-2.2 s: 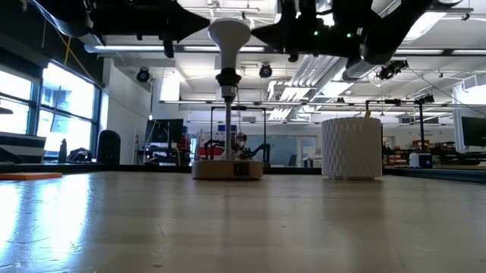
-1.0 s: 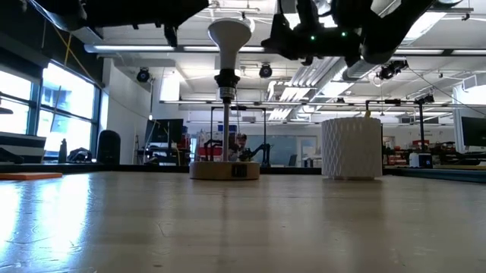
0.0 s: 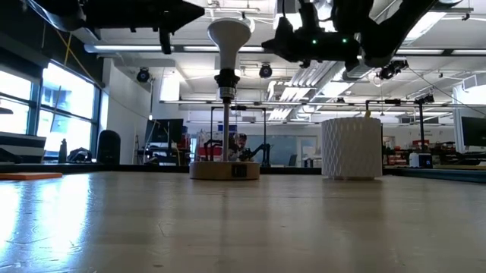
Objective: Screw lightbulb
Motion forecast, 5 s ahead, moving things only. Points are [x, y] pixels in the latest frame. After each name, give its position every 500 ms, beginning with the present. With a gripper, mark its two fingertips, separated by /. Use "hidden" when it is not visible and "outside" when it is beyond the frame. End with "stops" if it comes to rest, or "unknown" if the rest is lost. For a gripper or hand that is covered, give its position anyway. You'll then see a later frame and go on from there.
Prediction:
robot's left gripper: [205, 12]/[205, 12] [206, 30]/[206, 30] [206, 24]/[206, 24] [214, 27]/[214, 27] [212, 40]/[212, 40] [217, 20]/[217, 20] [200, 37]/[200, 37] [210, 19]/[210, 19] [198, 29]/[198, 29] [209, 6]/[209, 6] [205, 24]/[205, 24]
robot's right gripper: [261, 47]/[261, 47] [250, 21]/[250, 21] [257, 31]/[257, 31] [253, 31]/[253, 31] [253, 16]/[253, 16] [253, 47]/[253, 47] [252, 19]/[252, 19] [250, 35]/[250, 35] [248, 21]/[248, 21] [257, 43]/[257, 43] [243, 26]/[243, 26]

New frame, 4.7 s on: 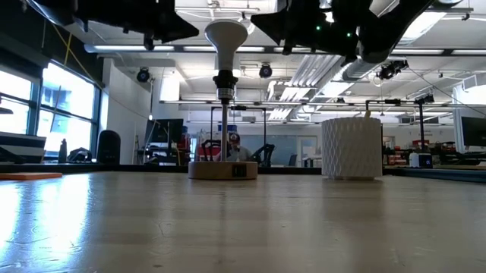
white light bulb: [226, 42] [224, 46] [227, 46] [231, 49] [235, 50] [230, 45] [232, 45] stops
lamp stand with round wooden base: [224, 131] [224, 131] [225, 132] [227, 132] [229, 131] [229, 132] [229, 132] [229, 132] [234, 132] [237, 132] [233, 132]
robot's left gripper: [199, 33]/[199, 33] [209, 6]/[209, 6] [194, 40]/[194, 40] [209, 31]/[209, 31] [202, 51]/[202, 51] [208, 44]/[208, 44] [222, 30]/[222, 30] [207, 36]/[207, 36] [220, 37]/[220, 37] [210, 43]/[210, 43] [222, 29]/[222, 29]
robot's right gripper: [251, 21]/[251, 21] [244, 42]/[244, 42] [245, 28]/[245, 28] [247, 36]/[247, 36] [253, 36]/[253, 36] [248, 26]/[248, 26] [248, 33]/[248, 33] [253, 22]/[253, 22] [251, 32]/[251, 32] [260, 29]/[260, 29] [257, 43]/[257, 43]

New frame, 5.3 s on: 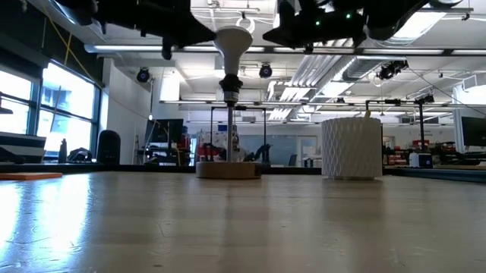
robot's left gripper: [217, 36]/[217, 36] [215, 31]/[215, 31] [208, 31]/[208, 31] [213, 31]/[213, 31] [209, 32]/[209, 32] [219, 25]/[219, 25] [204, 34]/[204, 34] [222, 22]/[222, 22] [207, 39]/[207, 39] [219, 26]/[219, 26] [208, 43]/[208, 43]
robot's right gripper: [263, 39]/[263, 39] [254, 37]/[254, 37] [258, 28]/[258, 28] [252, 38]/[252, 38] [258, 27]/[258, 27] [255, 41]/[255, 41] [256, 20]/[256, 20] [259, 46]/[259, 46] [256, 26]/[256, 26] [251, 51]/[251, 51] [255, 30]/[255, 30]

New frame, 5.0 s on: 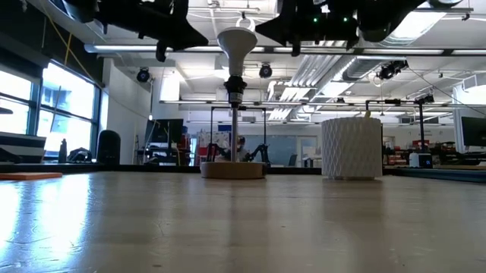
robot's left gripper: [208, 43]/[208, 43] [217, 27]/[217, 27] [212, 45]/[212, 45] [219, 39]/[219, 39] [219, 27]/[219, 27] [217, 37]/[217, 37] [218, 20]/[218, 20] [214, 36]/[214, 36] [219, 26]/[219, 26] [212, 32]/[212, 32] [213, 35]/[213, 35]
robot's right gripper: [255, 30]/[255, 30] [251, 38]/[251, 38] [260, 33]/[260, 33] [253, 42]/[253, 42] [258, 47]/[258, 47] [256, 32]/[256, 32] [260, 46]/[260, 46] [257, 36]/[257, 36] [259, 48]/[259, 48] [253, 39]/[253, 39] [258, 41]/[258, 41]

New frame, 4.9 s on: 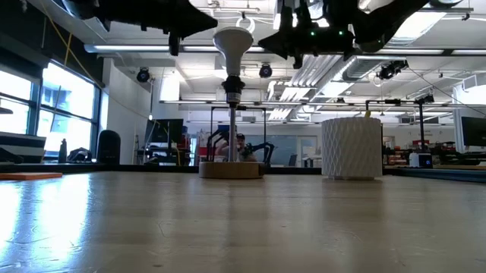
white light bulb: [233, 49] [237, 49] [236, 49] [235, 49] [235, 49] [236, 42] [237, 35] [236, 38] [236, 42] [229, 45] [228, 44]
lamp stand with round wooden base: [232, 133] [232, 133] [232, 133] [232, 133] [232, 133] [230, 126] [228, 119] [230, 123] [228, 128] [226, 132] [226, 132]
robot's left gripper: [217, 23]/[217, 23] [214, 40]/[214, 40] [219, 23]/[219, 23] [213, 37]/[213, 37] [199, 31]/[199, 31] [199, 30]/[199, 30] [199, 31]/[199, 31] [199, 32]/[199, 32] [199, 32]/[199, 32] [198, 33]/[198, 33] [200, 50]/[200, 50]
robot's right gripper: [258, 44]/[258, 44] [253, 31]/[253, 31] [260, 39]/[260, 39] [255, 66]/[256, 69] [231, 61]/[235, 69] [222, 60]/[224, 64] [223, 44]/[225, 50] [223, 43]/[222, 48] [223, 48]/[223, 54] [228, 55]/[229, 63] [248, 46]/[252, 50]

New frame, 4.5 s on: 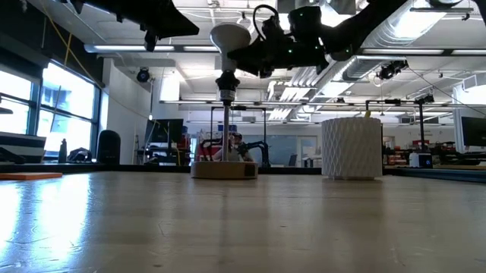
white light bulb: [229, 45] [228, 44] [228, 44] [228, 44] [229, 45] [229, 45] [228, 45] [228, 45] [236, 50] [264, 91] [294, 146]
robot's left gripper: [198, 33]/[198, 33] [200, 50]/[200, 50] [209, 44]/[209, 44] [210, 42]/[210, 42] [199, 34]/[199, 34] [209, 28]/[209, 28] [204, 33]/[204, 33] [213, 17]/[213, 17] [211, 30]/[211, 30] [214, 26]/[214, 26] [222, 68]/[222, 68]
robot's right gripper: [228, 55]/[229, 63] [248, 46]/[252, 50] [255, 44]/[256, 45] [249, 39]/[249, 39] [257, 43]/[257, 43] [254, 39]/[254, 39] [254, 29]/[254, 29] [257, 47]/[257, 47] [249, 43]/[249, 43] [255, 64]/[255, 64] [295, 110]/[295, 110]

